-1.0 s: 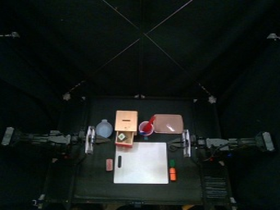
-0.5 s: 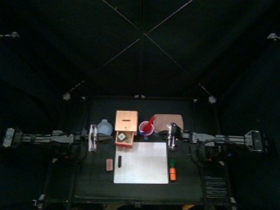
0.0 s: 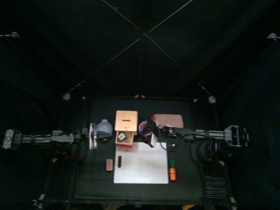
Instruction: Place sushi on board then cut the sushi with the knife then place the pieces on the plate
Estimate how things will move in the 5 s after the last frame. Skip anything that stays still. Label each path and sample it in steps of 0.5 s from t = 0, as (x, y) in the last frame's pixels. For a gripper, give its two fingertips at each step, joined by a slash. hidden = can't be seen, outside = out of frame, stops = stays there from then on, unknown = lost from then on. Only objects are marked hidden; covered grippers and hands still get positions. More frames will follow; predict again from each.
robot's left gripper: (111, 137)/(111, 137) (110, 132)/(110, 133) (110, 131)/(110, 131) (106, 128)/(106, 128) stops
robot's right gripper: (138, 140)/(140, 131) (127, 144)/(130, 135) (123, 143)/(128, 134) (118, 143)/(123, 134) (117, 139)/(123, 130) (117, 138)/(124, 131) (117, 139)/(123, 132) (117, 139)/(124, 132) (119, 139)/(124, 133) (120, 139)/(125, 132) (127, 154)/(130, 146)

